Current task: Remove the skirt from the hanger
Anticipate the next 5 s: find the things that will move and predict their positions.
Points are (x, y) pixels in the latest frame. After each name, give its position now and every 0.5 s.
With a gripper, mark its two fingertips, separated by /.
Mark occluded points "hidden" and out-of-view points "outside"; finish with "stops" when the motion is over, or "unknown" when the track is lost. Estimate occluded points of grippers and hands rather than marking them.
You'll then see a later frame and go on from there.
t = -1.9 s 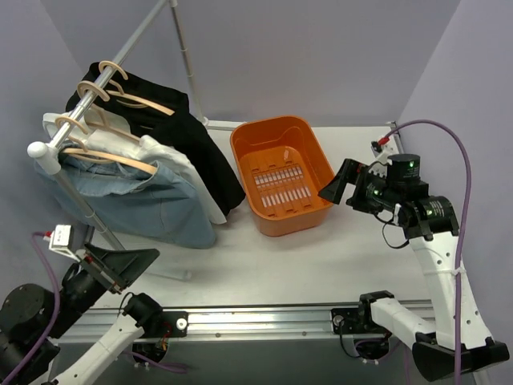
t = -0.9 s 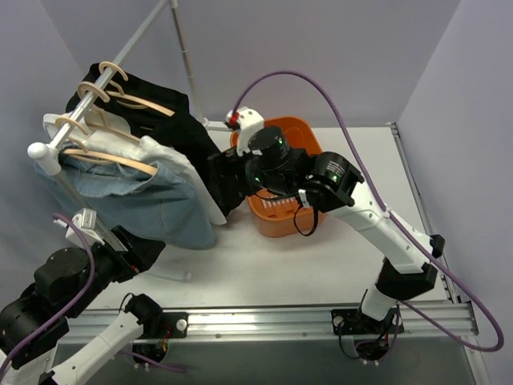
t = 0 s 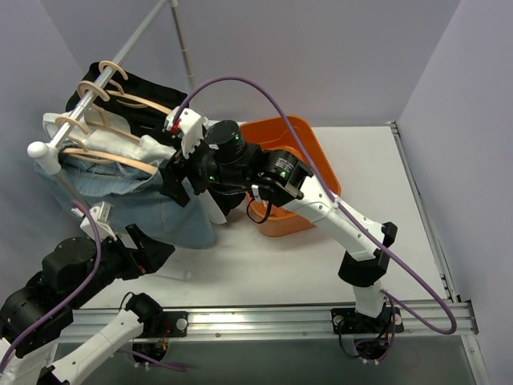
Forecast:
blue denim skirt: (135, 199) (131, 201) (131, 201) (134, 201) (141, 199) (139, 198) (130, 199) (130, 207) (165, 224) (212, 242) (235, 250)
curved beige hanger: (95, 156) (93, 158) (92, 155) (91, 153) (88, 152) (82, 148) (76, 149) (79, 159) (118, 174) (167, 191) (199, 200)
curved beige hanger: (127, 96) (127, 96) (125, 95) (123, 94) (122, 94) (118, 93) (123, 95) stops
robot's left gripper: (150, 251)/(174, 246) (149, 253)/(172, 248) (155, 257)/(177, 252) (163, 256)/(186, 253) (166, 255)/(189, 255) (168, 255)/(192, 256) (166, 257)/(190, 258) (166, 259)/(189, 260) (172, 250)/(191, 253) (178, 204)/(199, 203) (170, 181)/(189, 177)
robot's right gripper: (159, 191)/(177, 169) (152, 200)/(160, 189) (151, 195)/(154, 190) (145, 190)/(148, 185) (139, 179)/(143, 173) (134, 176)/(137, 171) (126, 175)/(129, 169) (123, 181)/(127, 175) (153, 194)/(156, 190) (206, 215)/(210, 210) (254, 230)/(257, 226)

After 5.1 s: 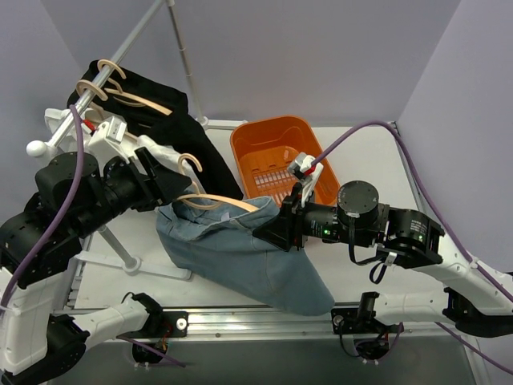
blue denim skirt: (241, 252) (237, 251) (237, 249) (237, 248) (222, 246) (220, 245) (220, 244) (219, 242) (218, 235) (218, 227) (226, 226)
curved beige hanger: (208, 202) (204, 201) (202, 197) (202, 193) (189, 191) (188, 192) (189, 191) (189, 188) (187, 183) (192, 182) (191, 190)
white pleated skirt: (137, 166) (137, 166) (137, 166) (137, 166) (137, 166) (137, 166) (137, 166) (137, 166) (139, 165) (145, 162) (156, 160)
robot's left gripper: (173, 183)/(191, 178) (184, 187)/(200, 183) (191, 182)/(205, 178) (196, 176)/(198, 176) (183, 172)/(185, 172) (183, 173)/(185, 173) (185, 172)/(187, 172) (185, 169)/(187, 169) (171, 155)/(173, 154) (167, 145)/(169, 145) (177, 147)/(179, 147)
robot's right gripper: (254, 231)/(257, 227) (247, 230)/(250, 226) (246, 228)/(249, 224) (245, 224)/(248, 221) (252, 220)/(265, 204) (235, 219)/(249, 204) (232, 217)/(240, 209) (236, 213)/(236, 213) (256, 222)/(256, 222) (272, 241)/(272, 240) (257, 236)/(257, 236)

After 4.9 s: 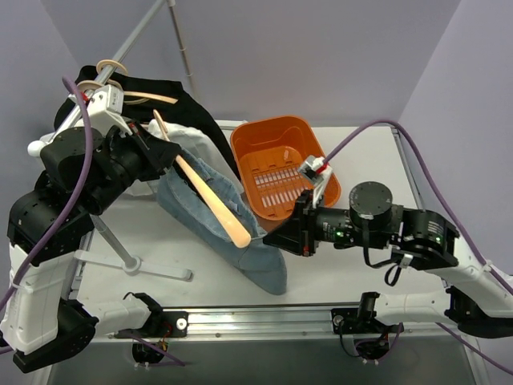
blue denim skirt: (223, 220) (244, 272) (240, 209) (264, 138) (297, 122) (303, 133) (290, 162) (281, 180) stops
curved beige hanger: (192, 185) (182, 224) (163, 240) (166, 234) (173, 243) (178, 251) (180, 258) (180, 270) (175, 289) (172, 299) (173, 299)
white pleated skirt: (156, 159) (153, 166) (144, 168) stops
robot's left gripper: (176, 146)/(178, 145) (176, 169)/(177, 169) (146, 186)/(147, 186) (159, 186)/(160, 186) (175, 203)/(177, 203) (180, 203)/(182, 204) (185, 207)/(186, 207) (192, 222)/(193, 223) (185, 243)/(185, 243) (175, 255)/(174, 257) (178, 250)/(178, 251)
robot's right gripper: (261, 238)/(261, 238) (224, 204)/(224, 204) (275, 103)/(275, 103) (283, 32)/(283, 32) outside (273, 68)/(273, 68) (291, 110)/(300, 110) (265, 148)/(292, 148) (272, 205)/(280, 197) (282, 239)/(277, 232) (272, 269)/(270, 267)

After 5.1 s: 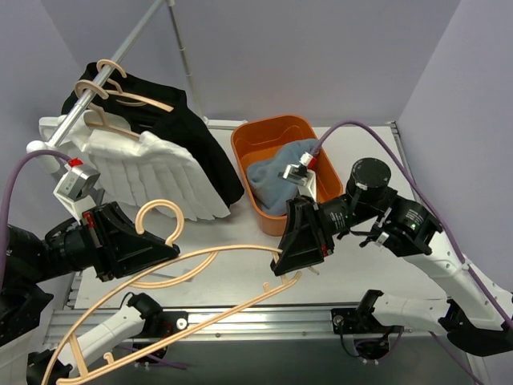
curved beige hanger: (173, 298) (184, 293) (202, 264) (219, 227) (174, 200) (132, 176) (113, 171) (107, 159) (97, 167) (87, 174) (86, 181)
robot's left gripper: (179, 250)/(178, 251) (182, 230)/(176, 248) (156, 232)/(173, 235) (135, 234)/(159, 234) (137, 250)/(162, 247) (148, 253)/(172, 249) (160, 256)/(183, 253) (166, 254)/(189, 251) (164, 255)/(187, 253) (161, 259)/(183, 257) (158, 265)/(179, 262)
robot's right gripper: (273, 272)/(271, 271) (275, 275)/(274, 272) (287, 268)/(287, 265) (278, 236)/(280, 234) (238, 199)/(241, 195) (187, 188)/(190, 184) (176, 187)/(178, 183) (168, 179)/(171, 175) (157, 190)/(160, 185) (155, 199)/(160, 189) (149, 180)/(172, 152)

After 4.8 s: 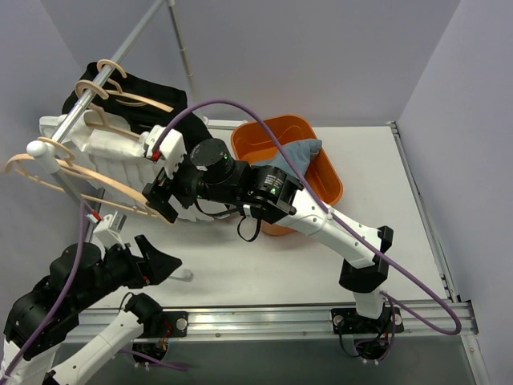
curved beige hanger: (83, 178) (92, 186) (95, 189) (94, 192) (95, 188) (94, 186) (95, 186) (95, 186) (94, 183) (87, 178) (97, 185)
white pleated skirt: (143, 170) (143, 170) (143, 170) (143, 170) (142, 172) (139, 174) (135, 174) (138, 172) (163, 187) (204, 205) (231, 244)
beige skirt hanger: (107, 124) (107, 124) (107, 124) (107, 124) (107, 124) (99, 126) (91, 125) (99, 122) (130, 139) (173, 157) (204, 184)
black skirt: (161, 136) (161, 136) (161, 136) (161, 136) (161, 137) (161, 138) (160, 139) (159, 137) (154, 134) (150, 132) (148, 132)
robot's left gripper: (160, 263)/(181, 260) (153, 270)/(173, 267) (149, 272)/(169, 269) (150, 270)/(170, 267) (147, 272)/(168, 268) (148, 273)/(168, 269) (149, 273)/(168, 270) (152, 276)/(170, 274) (162, 265)/(180, 267) (182, 221)/(199, 223) (186, 169)/(204, 171)
robot's right gripper: (147, 202)/(164, 173) (171, 143)/(197, 119) (166, 153)/(188, 129) (162, 160)/(181, 137) (165, 163)/(171, 155) (164, 162)/(164, 162) (153, 160)/(154, 160) (151, 159)/(151, 158) (174, 181)/(174, 181) (214, 195)/(215, 194) (254, 236)/(254, 235)

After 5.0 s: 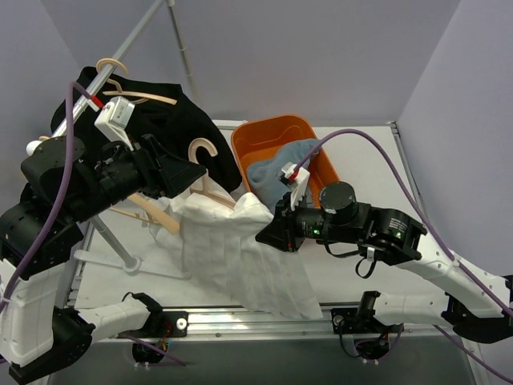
curved beige hanger: (98, 186) (90, 193) (93, 192) (95, 190) (97, 189) (95, 188) (93, 192) (92, 193) (90, 194) (88, 195) (86, 195)
white pleated skirt: (233, 247) (233, 242) (229, 241) (225, 243) (221, 243) (218, 237) (216, 234) (216, 230) (214, 216) (203, 206) (198, 210)
beige skirt hanger: (207, 186) (212, 181) (209, 180) (203, 182) (199, 182) (194, 180) (192, 177) (188, 175) (182, 169) (174, 164) (168, 166)
black skirt: (148, 132) (148, 132) (149, 134) (150, 135) (148, 135) (145, 133) (141, 130) (138, 124) (138, 119) stops
robot's left gripper: (187, 165)/(205, 168) (192, 172)/(209, 175) (195, 174)/(212, 178) (199, 174)/(216, 179) (203, 175)/(207, 176) (195, 172)/(199, 173) (193, 169)/(198, 170) (188, 167)/(192, 168) (177, 159)/(182, 159) (161, 152)/(166, 152) (158, 154)/(164, 154)
robot's right gripper: (256, 235)/(256, 235) (259, 233)/(260, 233) (256, 236)/(256, 235) (251, 237)/(252, 237) (244, 240)/(250, 233) (273, 243)/(282, 232) (278, 253)/(287, 244) (288, 247)/(288, 247) (323, 244)/(323, 244) (338, 249)/(342, 245) (266, 235)/(286, 218)

